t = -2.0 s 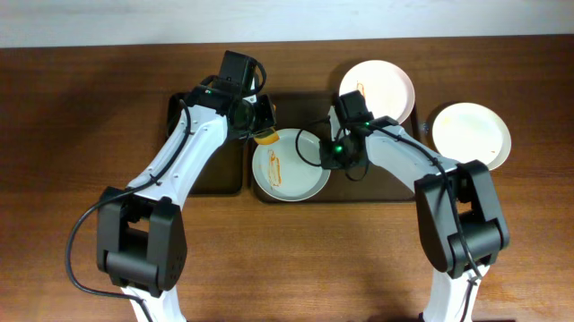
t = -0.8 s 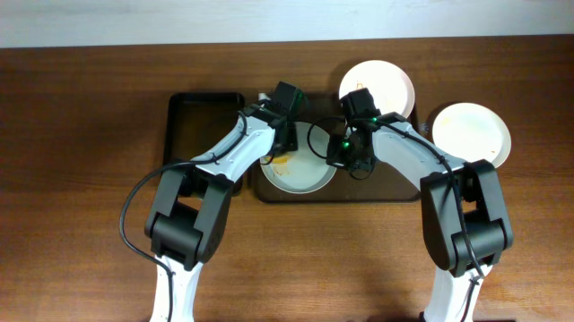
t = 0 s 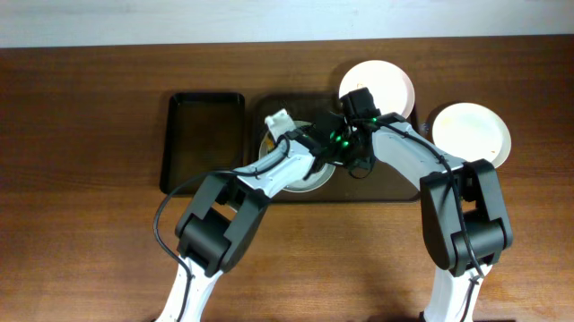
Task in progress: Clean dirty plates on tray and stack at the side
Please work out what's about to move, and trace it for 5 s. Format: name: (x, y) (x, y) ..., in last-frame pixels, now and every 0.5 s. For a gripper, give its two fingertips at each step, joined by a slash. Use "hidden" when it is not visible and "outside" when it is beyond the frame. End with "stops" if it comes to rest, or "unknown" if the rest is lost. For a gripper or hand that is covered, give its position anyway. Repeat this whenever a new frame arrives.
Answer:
pale green plate: (298, 157) (301, 156) (301, 156) (301, 156) (297, 155) (316, 141) (341, 123) (378, 105) (429, 116) (480, 126) (479, 130)
yellow and green sponge: (275, 143) (313, 154) (279, 162) (317, 181) (276, 158) (257, 126) (245, 106) (247, 104) (250, 102) (252, 101) (254, 99)
robot's left gripper: (279, 148)/(279, 148) (316, 148)/(316, 148) (275, 168)/(275, 168) (307, 181)/(307, 181) (266, 153)/(266, 153) (260, 113)/(260, 113) (246, 92)/(246, 92) (246, 92)/(246, 92) (246, 92)/(246, 92) (249, 89)/(249, 89) (250, 86)/(250, 86)
robot's right gripper: (333, 160)/(334, 160) (335, 159)/(335, 159) (335, 158)/(335, 158) (335, 158)/(335, 158) (332, 158)/(333, 158) (333, 163)/(333, 163) (402, 122)/(403, 122) (394, 114)/(394, 114) (417, 114)/(417, 114) (514, 149)/(514, 149) (512, 151)/(517, 155)

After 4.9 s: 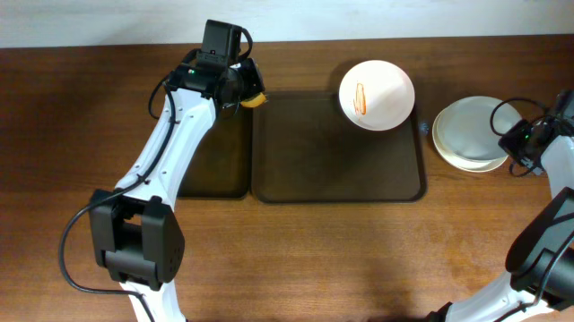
pale pink plate: (377, 95) (377, 95) (378, 94) (373, 98) (377, 116) (335, 149) (323, 148) (317, 148) (323, 143) (326, 135) (323, 137)
yellow and green sponge: (253, 98) (258, 99) (260, 101) (261, 101) (261, 101) (261, 102) (261, 103) (264, 105) (283, 117) (304, 135) hidden
robot's left gripper: (250, 86)/(250, 86) (257, 86)/(257, 86) (257, 89)/(257, 89) (259, 89)/(259, 89) (259, 90)/(259, 90) (259, 90)/(259, 90) (258, 92)/(258, 92) (258, 92)/(258, 92) (271, 109)/(271, 109) (312, 121)/(312, 121) (321, 146)/(321, 146)
robot's right gripper: (514, 149)/(514, 149) (426, 99)/(449, 108) (394, 128)/(406, 133) (379, 126)/(393, 129) (383, 133)/(399, 139) (346, 181)/(365, 183) (338, 130)/(362, 123) (345, 141)/(345, 140) (373, 156)/(373, 156) (356, 154)/(356, 154) (355, 153)/(355, 154)

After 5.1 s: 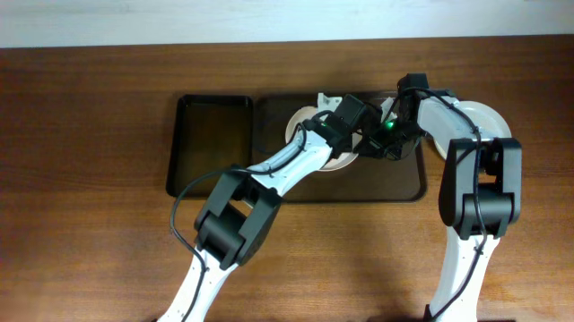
pale pink plate: (323, 138) (324, 137) (324, 137) (325, 137) (324, 137) (335, 141) (375, 100) (439, 98) (492, 109) (483, 120) (474, 132)
yellow and green sponge: hidden (310, 163) (322, 159) (319, 141) (321, 147) (286, 108) (265, 90) (262, 91) (258, 97) (236, 118) (214, 139)
robot's left gripper: (327, 139)/(327, 139) (311, 162)/(311, 162) (295, 128)/(295, 128) (320, 135)/(320, 135) (331, 153)/(331, 153) (292, 95)/(292, 95) (265, 78)/(265, 78) (266, 79)/(266, 79) (266, 84)/(266, 84) (246, 100)/(246, 100) (201, 142)/(228, 140)
robot's right gripper: (355, 153)/(355, 154) (353, 153)/(354, 153) (353, 153)/(354, 153) (353, 153)/(354, 153) (353, 153)/(353, 154) (359, 151)/(359, 151) (428, 101)/(429, 101) (437, 99)/(437, 99) (531, 140)/(531, 140) (483, 125)/(499, 134) (432, 106)/(454, 113)

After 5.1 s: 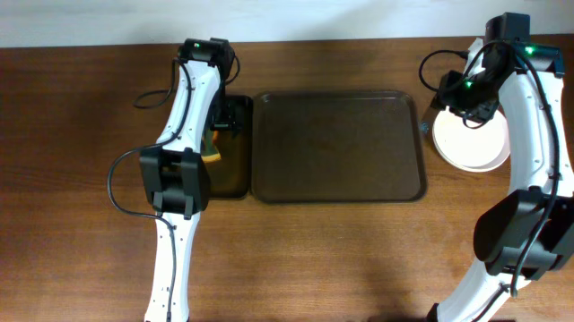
robot's left gripper: (198, 143)/(232, 139) (182, 95)/(227, 81) (182, 95)/(227, 81) (183, 95)/(228, 81) (183, 95)/(228, 81) (183, 95)/(228, 81) (147, 60)/(202, 47) (138, 187)/(188, 182) (149, 207)/(198, 208) stops
robot's right gripper: (430, 106)/(451, 113) (445, 102)/(498, 107) (423, 99)/(475, 86) (391, 184)/(442, 162) (386, 207)/(431, 193) stops

